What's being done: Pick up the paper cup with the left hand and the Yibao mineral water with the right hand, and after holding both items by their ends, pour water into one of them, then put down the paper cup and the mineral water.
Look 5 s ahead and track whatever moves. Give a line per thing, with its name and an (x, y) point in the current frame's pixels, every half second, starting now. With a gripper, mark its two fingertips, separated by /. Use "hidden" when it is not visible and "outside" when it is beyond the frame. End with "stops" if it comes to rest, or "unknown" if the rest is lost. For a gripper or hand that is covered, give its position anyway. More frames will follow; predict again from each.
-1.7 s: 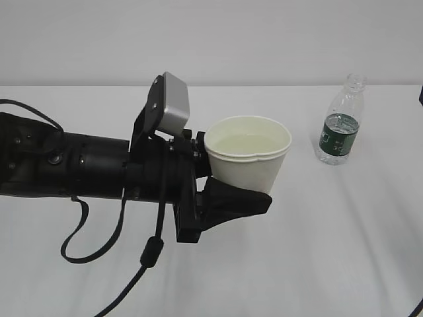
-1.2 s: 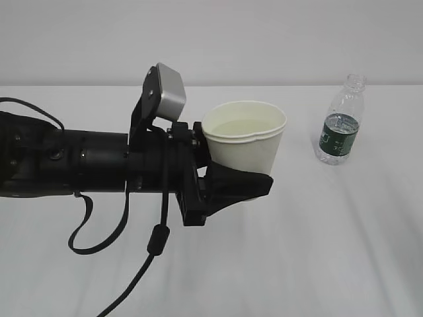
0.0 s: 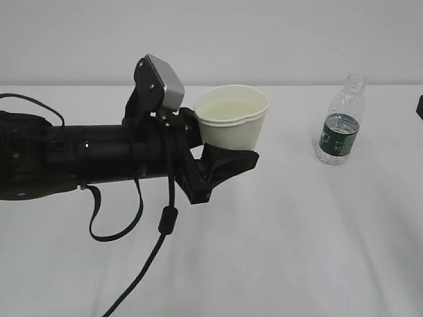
white paper cup: (231, 128) (204, 107) (173, 89) (150, 82) (128, 75) (105, 71) (87, 75) (79, 88) (85, 107) (85, 114) (84, 122)
robot's left gripper: (236, 136)/(253, 158) (212, 114)/(231, 131) (180, 99)/(199, 112) (156, 91)/(176, 103) (135, 85)/(154, 95) (112, 81)/(132, 89) (89, 80)/(110, 87) (83, 95)/(103, 100) (90, 117)/(109, 121) (90, 123)/(109, 127) (86, 129)/(106, 133)
robot's right gripper: (422, 105)/outside (422, 105)/outside (422, 106)/outside (422, 107)/outside (422, 107)/outside (422, 109)/outside (422, 110)/outside (422, 111)/outside (421, 117)/outside (421, 121)/outside (421, 129)/outside

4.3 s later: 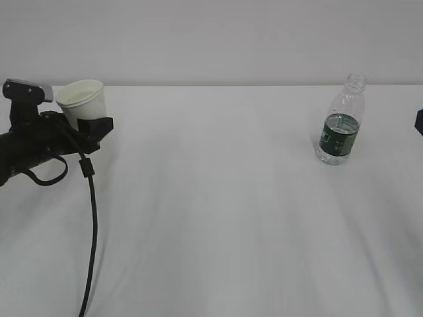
white paper cup: (85, 111) (84, 119) (83, 129) (79, 135) (77, 140) (77, 143) stops
robot's left gripper: (89, 118)/(109, 123) (88, 126)/(108, 130) (84, 135)/(104, 138) (77, 139)/(97, 142) (76, 149)/(96, 150) (75, 148)/(97, 150) (72, 147)/(99, 150) (68, 143)/(96, 147) (65, 140)/(93, 144) (58, 144)/(87, 147) (59, 143)/(89, 148)
robot's right gripper: (421, 120)/outside (421, 128)/outside (419, 137)/outside (414, 144)/outside (413, 143)/outside (412, 144)/outside (410, 145)/outside stops

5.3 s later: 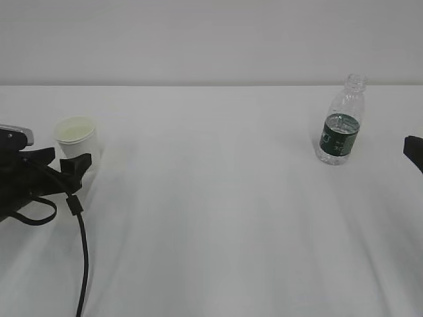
robot's left gripper: (57, 154)/(87, 158) (48, 143)/(79, 148) (40, 118)/(72, 124) (27, 89)/(61, 95) (8, 57)/(46, 64) outside/(27, 39) outside/(5, 17) outside outside outside outside
robot's right gripper: (409, 146)/outside (408, 143)/outside (407, 140)/outside (404, 129)/outside (403, 123)/outside (403, 120)/outside (403, 109)/outside (412, 99)/outside outside outside outside

